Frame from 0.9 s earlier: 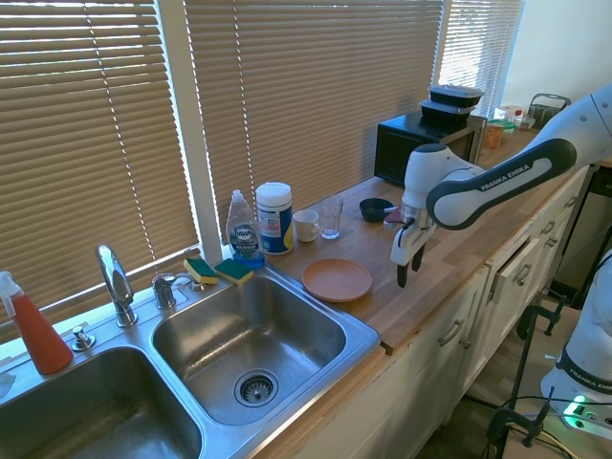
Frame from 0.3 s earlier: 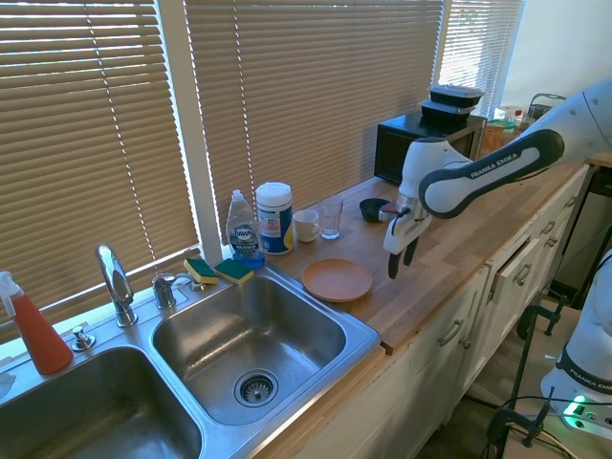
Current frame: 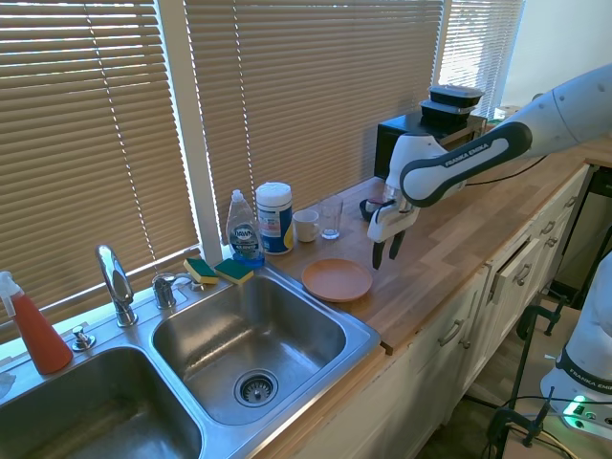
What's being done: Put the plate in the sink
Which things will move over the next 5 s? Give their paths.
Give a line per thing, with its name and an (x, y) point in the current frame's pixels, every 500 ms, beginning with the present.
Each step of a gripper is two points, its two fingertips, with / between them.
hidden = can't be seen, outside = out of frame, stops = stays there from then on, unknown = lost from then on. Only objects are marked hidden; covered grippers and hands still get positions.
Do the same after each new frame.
orange plate: (337, 280) (337, 280) (337, 280) (336, 280) (336, 280) (332, 283) (330, 285) (325, 275) (296, 285) (251, 337) (239, 372)
robot gripper: (376, 268)/(392, 258) (362, 263)/(379, 257) (351, 265)/(369, 261) (348, 271)/(364, 267) (348, 273)/(361, 268) (349, 275)/(356, 271) (351, 274)/(353, 273) (345, 258)/(347, 256) (316, 259)/(319, 257) (269, 304)/(272, 301) (256, 339)/(260, 336)

